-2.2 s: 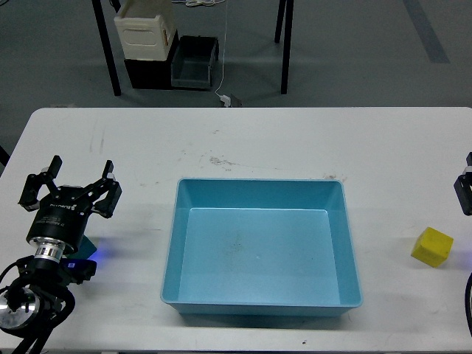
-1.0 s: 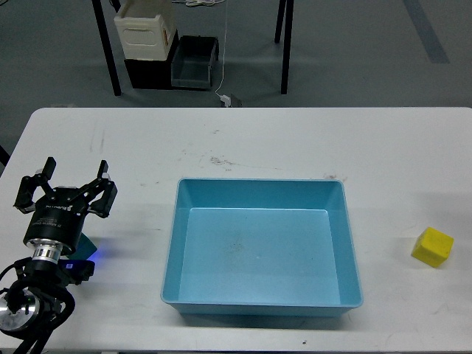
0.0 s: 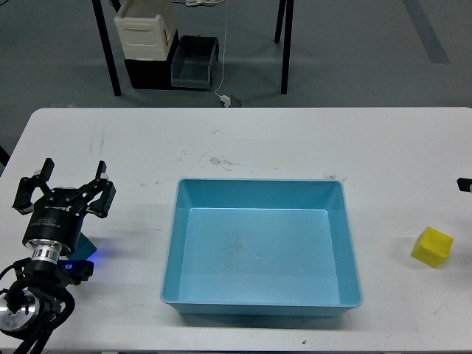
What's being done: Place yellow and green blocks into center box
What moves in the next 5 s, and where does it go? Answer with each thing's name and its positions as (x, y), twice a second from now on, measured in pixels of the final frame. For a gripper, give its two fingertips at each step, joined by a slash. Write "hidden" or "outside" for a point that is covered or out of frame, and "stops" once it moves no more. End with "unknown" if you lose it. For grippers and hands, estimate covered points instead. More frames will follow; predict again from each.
yellow block: (432, 247) (432, 247) (432, 247) (432, 247) (432, 247) (430, 250) (429, 244) (439, 142) (391, 154) (336, 196) (290, 232)
left gripper: (49, 159)/(103, 162) (49, 160)/(102, 163) (49, 161)/(101, 163) (46, 162)/(99, 164) (46, 163)/(99, 164) (45, 164)/(98, 166) (44, 164)/(97, 166) (41, 162)/(93, 163) (36, 161)/(89, 161) (31, 160)/(84, 159) (25, 158)/(79, 157)
right gripper: (458, 183)/(471, 151) (435, 230)/(463, 196) (424, 251)/(450, 216) (418, 260)/(441, 225) (418, 264)/(440, 230) (414, 269)/(438, 236) (417, 254)/(441, 229) (423, 153)/(452, 129) (377, 168)/(401, 141) (327, 210)/(343, 181) (284, 247)/(293, 215)

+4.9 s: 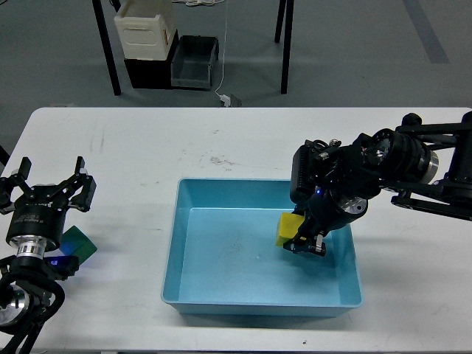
yellow block: (291, 231) (285, 240) (281, 242) stops
left gripper: (27, 159)/(80, 158) (18, 155)/(72, 154) (8, 141)/(65, 142) (3, 118)/(60, 131) (1, 84)/(45, 102) (0, 48)/(19, 58) (22, 72)/(41, 80) (60, 140)/(88, 148) (64, 188)/(92, 214) (49, 215)/(76, 243) (63, 224)/(87, 251)
right gripper: (285, 246)/(294, 214) (279, 252)/(284, 220) (270, 254)/(279, 213) (215, 180)/(235, 145) (233, 93)/(262, 72) (338, 17)/(371, 13) (407, 40)/(434, 34) (452, 98)/(471, 94) (464, 113)/(471, 111) (465, 119)/(471, 117) (465, 123)/(471, 121)

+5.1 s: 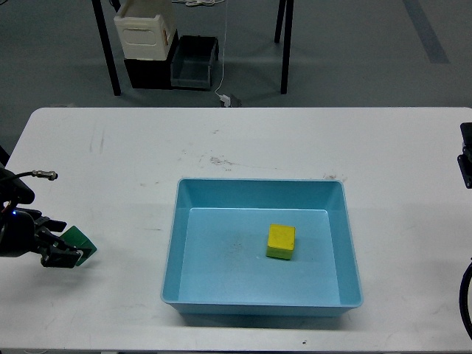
green block: (75, 246) (76, 236) (67, 187) (122, 148) (188, 172) (215, 215) (218, 235) (215, 240) (212, 237) stops
left gripper: (66, 226)/(90, 253) (69, 221)/(90, 242) (57, 175)/(80, 192) (112, 133)/(136, 154) (183, 153)/(202, 181) (216, 197)/(227, 227) (221, 217)/(229, 248) (219, 223)/(227, 254) (217, 220)/(224, 251) (219, 217)/(226, 248) (226, 210)/(230, 249)
right gripper: (465, 124)/(471, 122) (465, 125)/(471, 123) (465, 126)/(471, 124) (467, 131)/(471, 129) (468, 135)/(471, 133) (467, 137)/(471, 135) stops

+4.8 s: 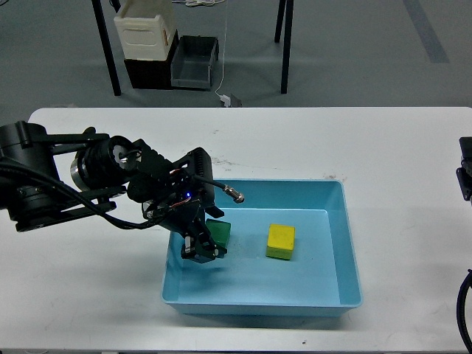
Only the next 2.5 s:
left gripper: (223, 214)/(226, 252) (232, 201)/(240, 241) (221, 118)/(240, 108) (90, 30)/(131, 78) (25, 78)/(84, 100) (39, 133)/(93, 143)
right gripper: (464, 138)/(471, 136) (464, 138)/(471, 136) (466, 120)/(471, 118) (447, 110)/(471, 112) (439, 129)/(471, 131) (437, 166)/(471, 164)

